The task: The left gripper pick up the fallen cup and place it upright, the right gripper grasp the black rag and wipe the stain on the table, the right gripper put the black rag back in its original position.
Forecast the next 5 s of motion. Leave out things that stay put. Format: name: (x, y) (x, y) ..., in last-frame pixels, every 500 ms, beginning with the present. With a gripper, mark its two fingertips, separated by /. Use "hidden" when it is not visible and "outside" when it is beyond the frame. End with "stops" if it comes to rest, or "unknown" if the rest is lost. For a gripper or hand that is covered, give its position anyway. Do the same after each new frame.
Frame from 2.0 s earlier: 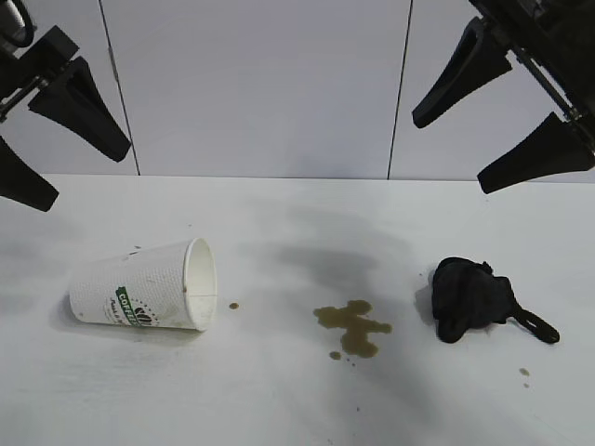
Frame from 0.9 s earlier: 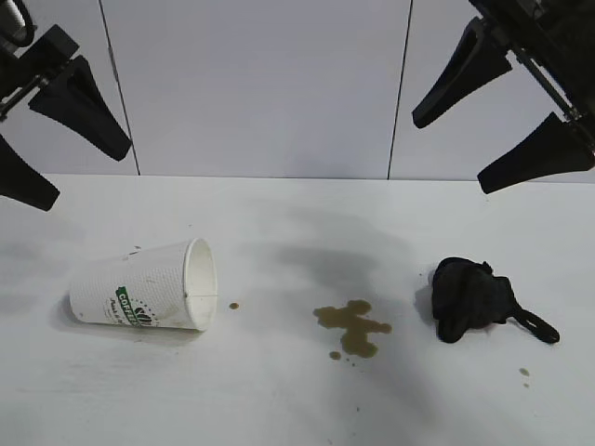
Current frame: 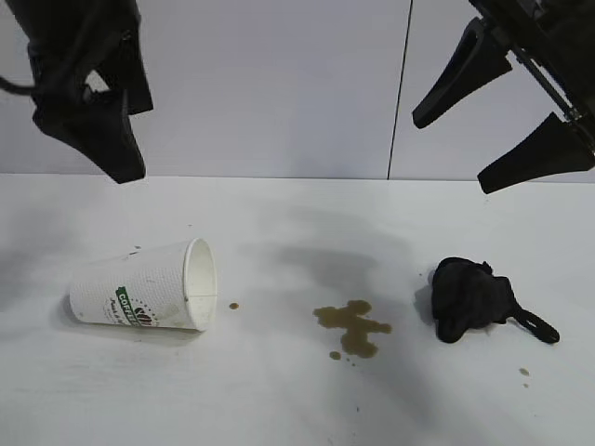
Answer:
white paper coffee cup: (146, 285) (146, 285) (146, 285) (146, 285) (148, 264) (153, 220) (158, 176) (122, 98) (113, 173) (116, 243) (116, 255)
robot's left gripper: (137, 130)/(125, 173) (167, 204)/(144, 251) (167, 238)/(145, 285) (175, 274)/(151, 320) (188, 290)/(169, 336) (194, 289)/(179, 327) (195, 180)/(200, 210) (149, 37)/(153, 38) (130, 140)/(137, 166) (142, 216)/(144, 252) (140, 215)/(146, 254)
robot's right gripper: (432, 141)/(473, 180) (434, 143)/(475, 181) (440, 151)/(482, 187) (440, 151)/(482, 187) (441, 150)/(483, 185) stops

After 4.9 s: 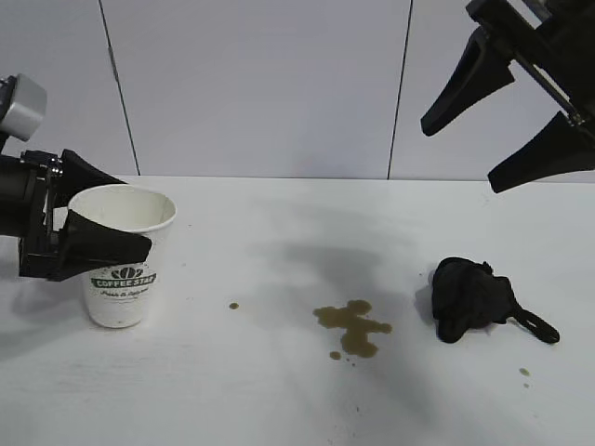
white paper coffee cup: (121, 254) (100, 259) stops
robot's left gripper: (141, 216)/(145, 254) (136, 225)/(141, 265) (127, 214)/(135, 250) (111, 249)/(118, 285) (10, 266)/(16, 299) outside stops
robot's right gripper: (441, 146)/(483, 180) (442, 146)/(483, 179) (442, 146)/(483, 179) (442, 146)/(483, 179) (442, 146)/(484, 180) (443, 147)/(484, 180) (443, 147)/(484, 180) (443, 147)/(484, 180) (451, 157)/(494, 187) (499, 206)/(544, 221) (481, 281)/(525, 281)

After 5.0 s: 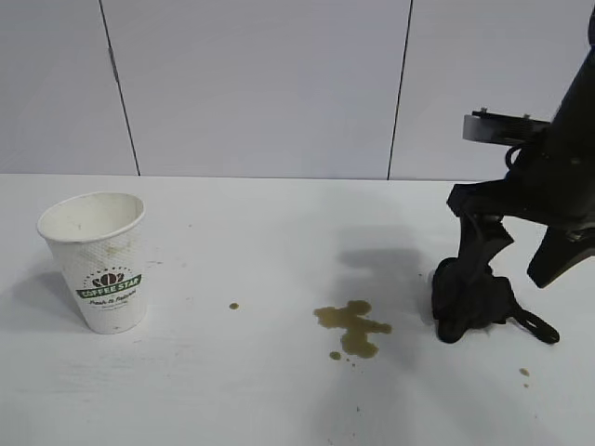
black rag: (478, 300) (470, 294) (380, 285) (298, 287) (327, 304) (379, 319) (390, 306) (300, 306) (383, 301) (381, 319) (323, 326)
robot's right gripper: (479, 282)/(523, 283) (461, 297)/(489, 300) (425, 265)/(435, 266) (291, 273)/(301, 272) (292, 334)/(302, 332) (371, 345)/(380, 340) (398, 310)/(407, 307) (288, 307)/(298, 306) (385, 303)/(394, 301) (435, 325)/(444, 322) (324, 325)/(333, 324)

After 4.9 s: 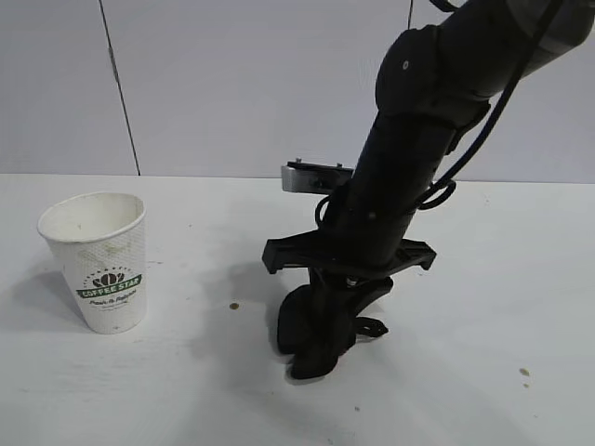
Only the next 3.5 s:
black rag: (320, 328) (333, 321) (345, 314) stops
robot's right gripper: (320, 327)/(330, 326) (345, 313)/(357, 311) (330, 301)/(371, 293) (506, 205)/(551, 204) outside stops

